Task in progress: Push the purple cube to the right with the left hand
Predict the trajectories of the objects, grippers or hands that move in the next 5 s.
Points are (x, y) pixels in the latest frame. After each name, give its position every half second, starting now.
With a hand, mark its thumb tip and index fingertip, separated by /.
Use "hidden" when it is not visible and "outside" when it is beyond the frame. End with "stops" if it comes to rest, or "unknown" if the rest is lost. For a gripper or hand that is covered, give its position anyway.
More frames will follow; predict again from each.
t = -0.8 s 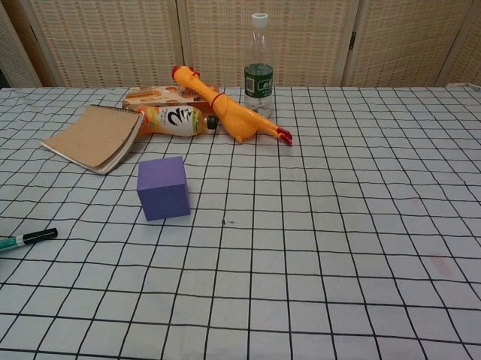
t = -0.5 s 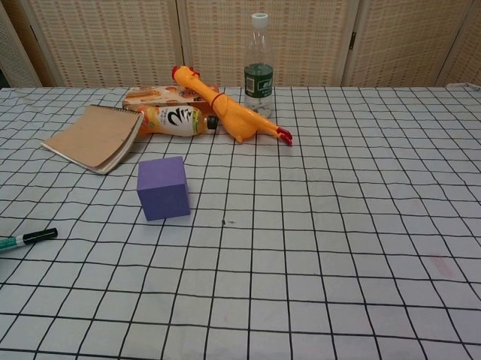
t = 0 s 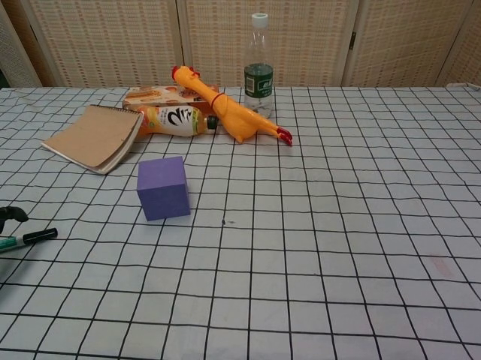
purple cube: (163, 188) (163, 188) (163, 188) (163, 188) (163, 188) (163, 188) (175, 187) (198, 184) (217, 180) (235, 176) (259, 174)
green marker with black cap: (4, 244) (4, 244) (1, 246) (0, 236) (10, 197) (60, 191) (101, 188) (130, 184) (150, 180) (169, 179) (196, 180)
five-fingered robot hand: (0, 259)/(27, 219) (0, 257)/(21, 228) (0, 255)/(8, 238) (0, 244)/(7, 229) (15, 205)/(27, 189) (63, 199)/(74, 184) (102, 196)/(113, 183) (130, 192)/(140, 180) (150, 188)/(160, 176) (169, 186)/(179, 174) (196, 187)/(205, 176)

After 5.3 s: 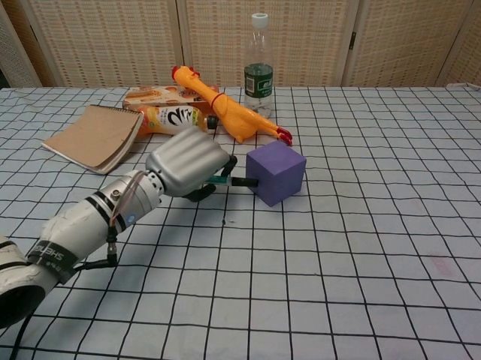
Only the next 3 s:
purple cube: (276, 172) (287, 166) (296, 164) stops
green marker with black cap: (214, 179) (229, 174) (241, 170) (203, 173) (98, 184) (62, 203) (77, 209)
five-fingered robot hand: (214, 187)/(224, 176) (229, 180)/(238, 170) (240, 177)/(249, 166) (203, 180)/(213, 169) (102, 193)/(113, 179) (64, 212)/(77, 198) (47, 205)/(88, 163)

